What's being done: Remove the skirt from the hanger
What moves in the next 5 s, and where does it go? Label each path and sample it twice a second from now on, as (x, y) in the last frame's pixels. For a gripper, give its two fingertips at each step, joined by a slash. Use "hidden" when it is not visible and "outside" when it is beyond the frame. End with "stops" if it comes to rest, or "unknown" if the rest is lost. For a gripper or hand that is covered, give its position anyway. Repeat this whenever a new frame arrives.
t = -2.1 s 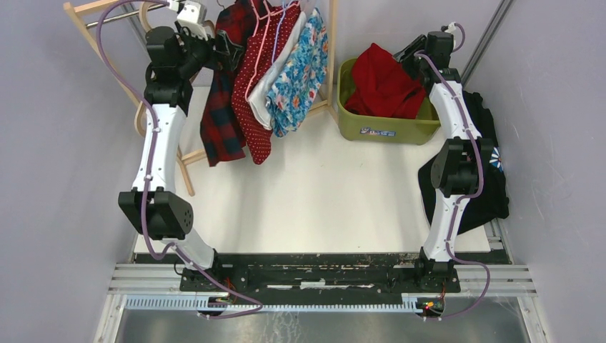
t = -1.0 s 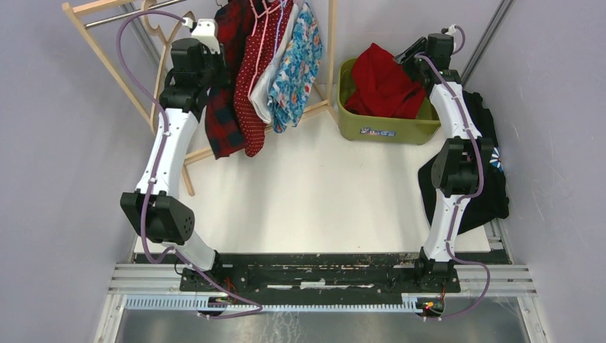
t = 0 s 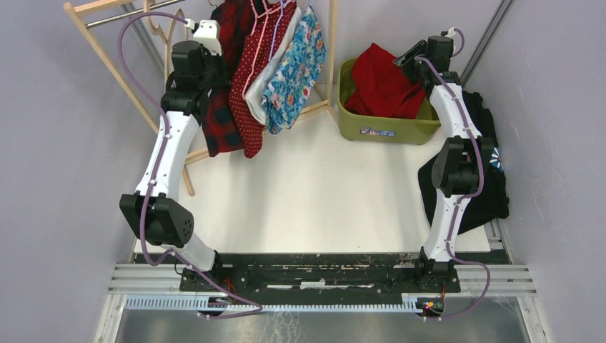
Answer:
red plaid skirt: (226, 81) (224, 77) (221, 92) (219, 125) (227, 172) (272, 192) (288, 193) (298, 157) (303, 161) stops
green clip hanger: hidden hidden hidden (211, 72) (231, 125) (268, 154) (289, 149) (304, 127) stops
red polka-dot garment: (258, 78) (255, 78) (257, 81) (265, 85) (282, 85) (298, 82) (257, 72) (282, 75) (272, 73) stops
blue floral garment: (295, 74) (294, 74) (294, 72) (295, 69) (301, 68) hidden (279, 68) hidden (294, 70) (300, 74) (299, 73)
robot's left gripper: (225, 65)/(226, 65) (218, 57)/(219, 57) (213, 68)/(214, 68) (212, 125)/(213, 125) (224, 166)/(224, 167) (248, 198)/(248, 199) (252, 183)/(252, 183) (263, 147)/(264, 148) (272, 152)/(272, 152) (267, 140)/(268, 141) (267, 144)/(268, 145)
robot's right gripper: (395, 62)/(402, 70) (394, 62)/(401, 70) (394, 62)/(401, 70) (395, 62)/(402, 69) (392, 64)/(399, 68) (351, 96)/(361, 92) (355, 130)/(364, 123) (344, 116)/(355, 109) (335, 104)/(346, 98) (338, 115)/(350, 110) (336, 117)/(338, 117)

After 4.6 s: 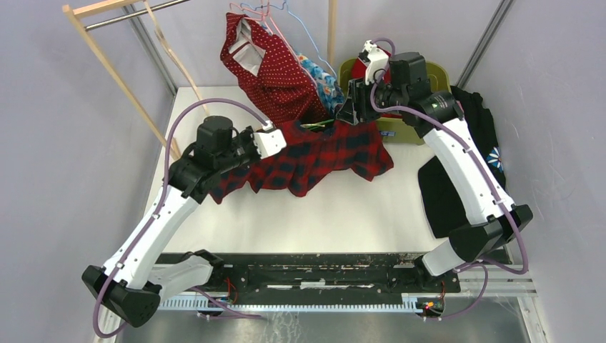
red plaid skirt: (305, 157) (305, 161) (315, 154) (336, 148) (334, 150) (319, 144) (313, 158) (308, 157) (312, 159) (312, 164) (316, 158)
green clip hanger: (307, 128) (306, 132) (314, 123) (320, 110) (326, 110) (321, 107) (319, 123) (320, 121) (321, 127) (320, 123) (321, 114)
robot's left gripper: (267, 141)/(267, 142) (266, 144)/(267, 145) (271, 134)/(272, 135) (285, 119)/(285, 120) (297, 115)/(297, 115) (281, 121)/(281, 121) (277, 136)/(278, 136) (279, 131)/(279, 132) (282, 139)/(282, 140) (273, 132)/(273, 133) (276, 123)/(277, 124)
robot's right gripper: (337, 116)/(348, 112) (338, 117)/(338, 117) (350, 111)/(350, 111) (332, 114)/(332, 114) (307, 125)/(307, 125) (355, 104)/(371, 92) (348, 107)/(363, 91) (355, 131)/(370, 112) (354, 129)/(369, 108) (345, 134)/(345, 134) (352, 124)/(353, 124)

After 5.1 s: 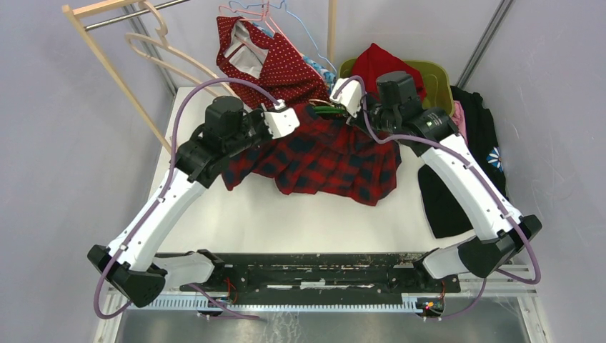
red plaid skirt: (317, 154) (318, 131) (331, 129) (331, 135) (333, 140) (333, 142) (332, 143) (323, 144) (309, 144) (317, 144) (327, 145)
green clip hanger: (321, 111) (324, 86) (329, 88) (329, 91) (329, 94) (326, 96) (322, 99) (309, 102) (290, 105) (297, 103) (305, 100)
wooden hanger: (178, 63) (182, 49) (175, 59) (177, 62) (174, 68) (169, 72) stops
robot's left gripper: (274, 118)/(275, 119) (282, 75)/(295, 95) (307, 83)/(316, 104) (318, 89)/(326, 107) (322, 88)/(326, 94) (321, 86)/(335, 95) (331, 105)/(331, 105) (295, 105)/(295, 105) (265, 111)/(265, 111) (260, 125)/(260, 125) (252, 110)/(255, 112)
robot's right gripper: (354, 119)/(354, 118) (360, 114)/(361, 113) (364, 115)/(364, 115) (361, 122)/(362, 122) (362, 122)/(362, 121) (364, 122)/(364, 121) (363, 123)/(364, 123) (355, 122)/(356, 122) (333, 121)/(333, 121) (327, 124)/(327, 123) (335, 121)/(336, 120)

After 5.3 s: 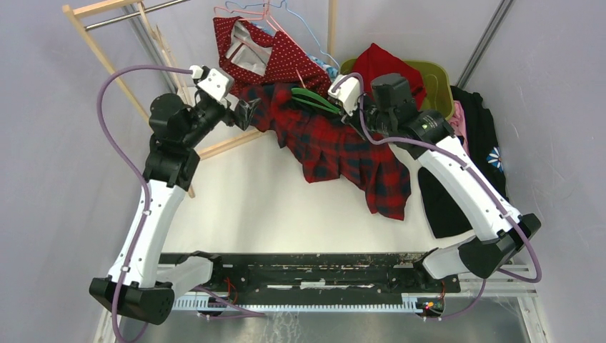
red plaid skirt: (333, 145) (322, 148) (324, 151) (323, 155) (324, 159) (325, 153) (320, 151) (311, 150) (317, 146) (326, 141) (333, 136)
green clip hanger: (311, 99) (306, 103) (307, 106) (307, 108) (310, 110) (314, 103) (310, 101) (308, 101) (308, 99) (296, 94) (293, 83)
red polka-dot garment: (270, 63) (270, 66) (270, 66) (269, 65) (267, 64) (261, 62) (259, 61) (258, 58) (260, 60) stops
blue floral garment: (295, 65) (295, 68) (295, 68) (295, 67) (295, 66) (293, 64) (290, 61) stops
robot's left gripper: (232, 77)/(260, 98) (275, 80)/(287, 107) (296, 80)/(301, 109) (313, 99)/(315, 120) (315, 106)/(317, 118) (317, 95)/(322, 106) (315, 97)/(321, 108) (318, 105)/(323, 116) (321, 91)/(331, 109) (289, 87)/(306, 116) (275, 85)/(294, 115)
robot's right gripper: (346, 122)/(346, 122) (342, 125)/(343, 124) (342, 127)/(342, 127) (340, 129)/(340, 129) (341, 132)/(342, 132) (348, 120)/(349, 120) (351, 106)/(352, 105) (347, 96)/(348, 94) (349, 101)/(350, 99) (343, 97)/(344, 96) (342, 93)/(343, 91)

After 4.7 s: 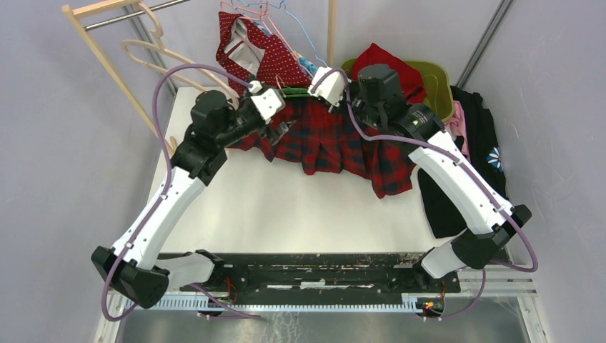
red plaid skirt: (329, 139) (335, 134) (330, 137) (331, 138) (331, 141) (326, 149) (314, 150) (307, 146) (302, 144) (301, 139) (305, 133)
green clip hanger: (291, 93) (295, 78) (297, 82) (299, 84) (301, 88) (301, 94) (302, 93) (300, 92) (294, 91) (290, 91) (287, 90)
robot's left gripper: (278, 90)/(296, 119) (281, 80)/(299, 111) (279, 45)/(298, 79) (293, 63)/(306, 94) (311, 90)/(311, 91) (305, 102)/(306, 103) (307, 104)/(307, 104) (301, 100)/(301, 101) (292, 100)/(293, 100) (287, 103)/(287, 103) (285, 101)/(285, 101)
robot's right gripper: (342, 97)/(343, 96) (343, 93)/(344, 91) (347, 98)/(348, 96) (345, 100)/(346, 98) (352, 91)/(353, 90) (346, 93)/(347, 91) (337, 91)/(355, 68) (341, 65)/(368, 43) (335, 70)/(359, 54) (344, 64)/(344, 64) (349, 55)/(349, 55)

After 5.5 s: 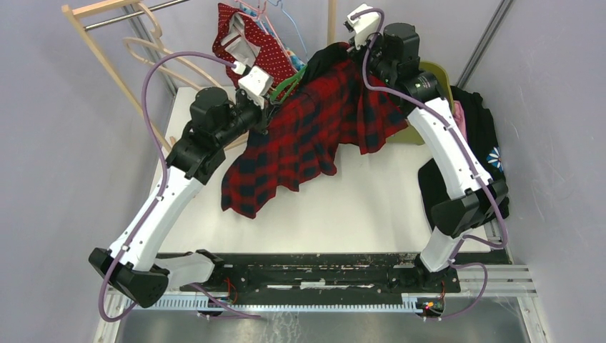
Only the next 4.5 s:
red plaid skirt: (309, 126) (308, 123) (310, 118) (305, 117) (256, 129) (264, 131) (274, 139) (275, 141) (272, 143) (282, 134)
green clip hanger: (284, 90) (284, 86) (286, 80) (275, 75) (232, 74) (246, 78) (262, 89) (263, 93) (262, 94) (267, 87)
red polka-dot garment: (254, 52) (252, 53) (252, 55) (252, 50) (237, 40) (249, 43) (251, 53) (246, 54) (251, 53) (254, 53)
blue floral garment: (278, 52) (276, 52) (275, 53) (272, 47) (262, 37) (270, 40) (275, 49) (271, 51) (274, 50) (276, 51)
wooden hanger: (175, 64) (175, 65) (175, 65) (175, 65) (158, 68) (171, 79) (165, 67) (162, 76) (174, 73) (179, 72)
robot's left gripper: (278, 102)/(278, 102) (282, 89)/(282, 90) (276, 92)/(277, 93) (270, 86)/(271, 87) (220, 94)/(220, 94) (240, 94)/(241, 94) (258, 103)/(259, 103) stops
robot's right gripper: (356, 52)/(356, 52) (366, 44)/(366, 44) (367, 41)/(367, 41) (371, 43)/(371, 43) (493, 30)/(493, 30) (405, 46)/(416, 45) (321, 73)/(334, 70) (315, 56)/(328, 52) (315, 65)/(316, 64) (335, 48)/(335, 48)

